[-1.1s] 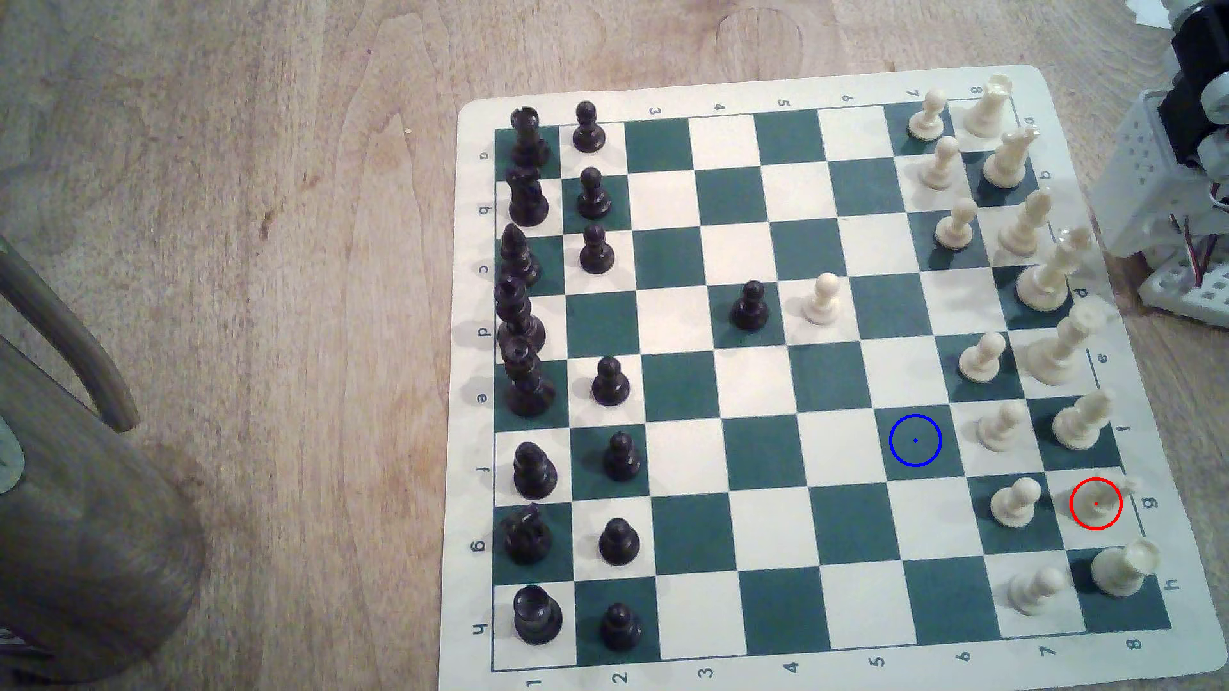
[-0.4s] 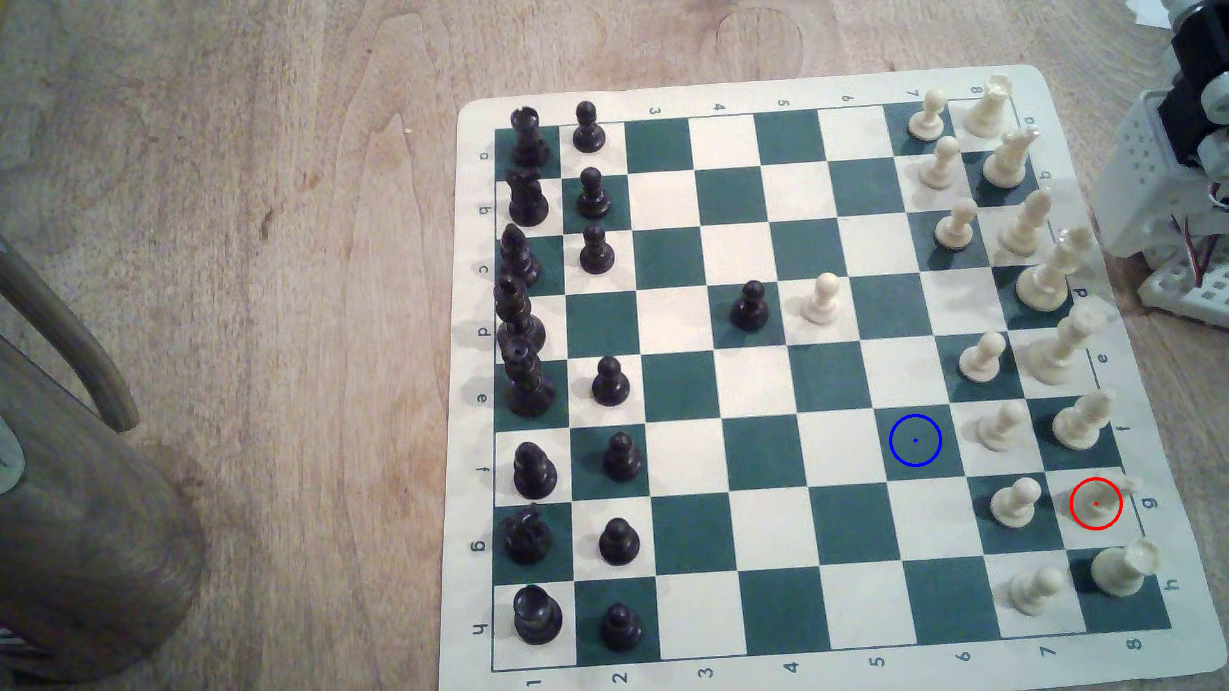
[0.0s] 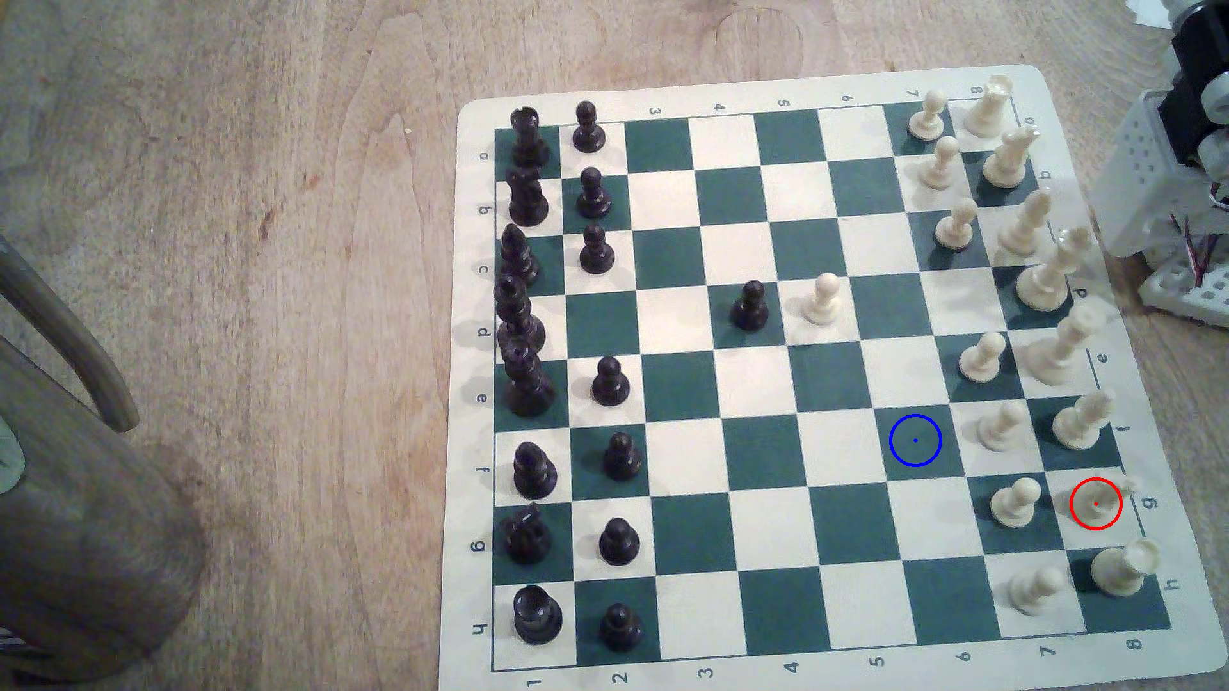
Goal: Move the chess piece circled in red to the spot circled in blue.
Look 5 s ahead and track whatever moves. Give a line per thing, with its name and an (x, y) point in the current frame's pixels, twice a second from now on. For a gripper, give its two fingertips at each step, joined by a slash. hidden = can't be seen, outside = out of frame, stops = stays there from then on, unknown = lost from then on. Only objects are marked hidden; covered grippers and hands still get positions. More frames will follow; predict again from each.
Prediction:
gripper: outside outside (883, 144)/(880, 136) (1079, 302)/(1078, 298) (1151, 384)/(1141, 367) (1151, 461)/(1126, 429) (1139, 487)/(1115, 456) (1124, 493)/(1098, 457) (1115, 496)/(1089, 459) (1104, 477)/(1075, 433) (1104, 467)/(1072, 417)

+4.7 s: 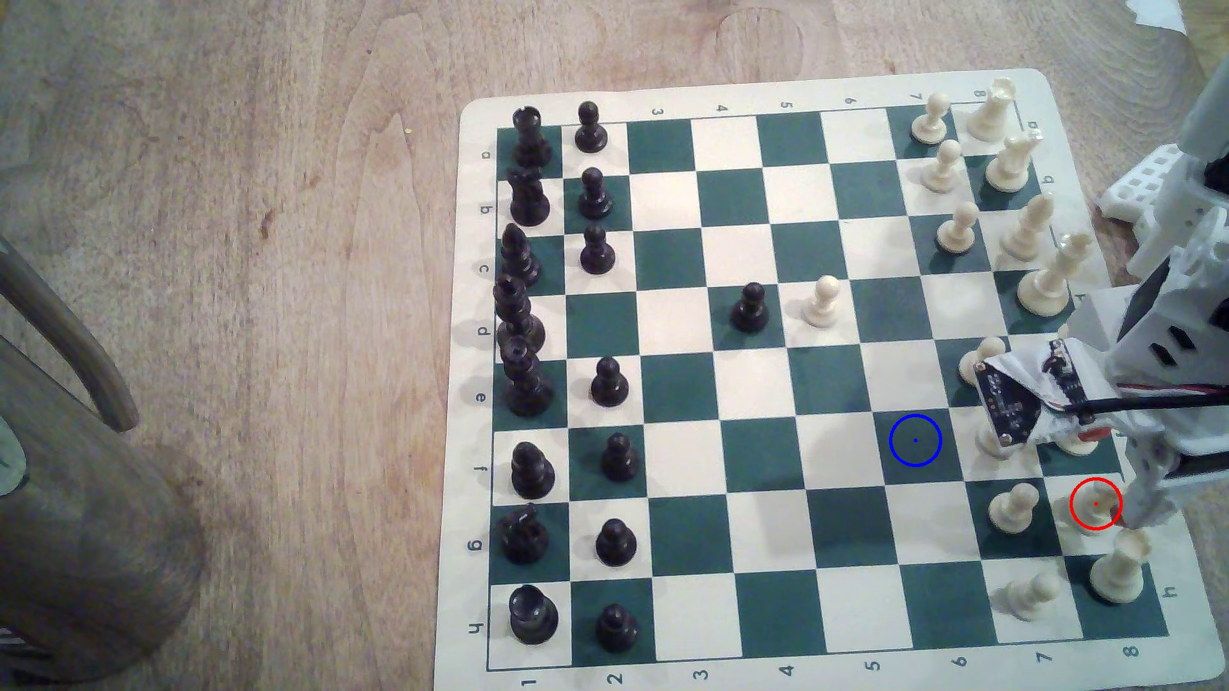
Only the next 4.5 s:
white knight: (1098, 507) (1098, 507) (1098, 507) (1098, 507) (1098, 507) (1071, 470) (1005, 434) (945, 435) (926, 440) (919, 438)
gripper: (1103, 470)/(1075, 427) (1104, 468)/(1066, 409) (1094, 464)/(1069, 423) (1109, 482)/(1087, 448) (1112, 487)/(1093, 460) (1117, 479)/(1113, 474) (1014, 447)/(1011, 441) (944, 445)/(942, 439) (940, 453)/(937, 447) (933, 443)/(931, 438)

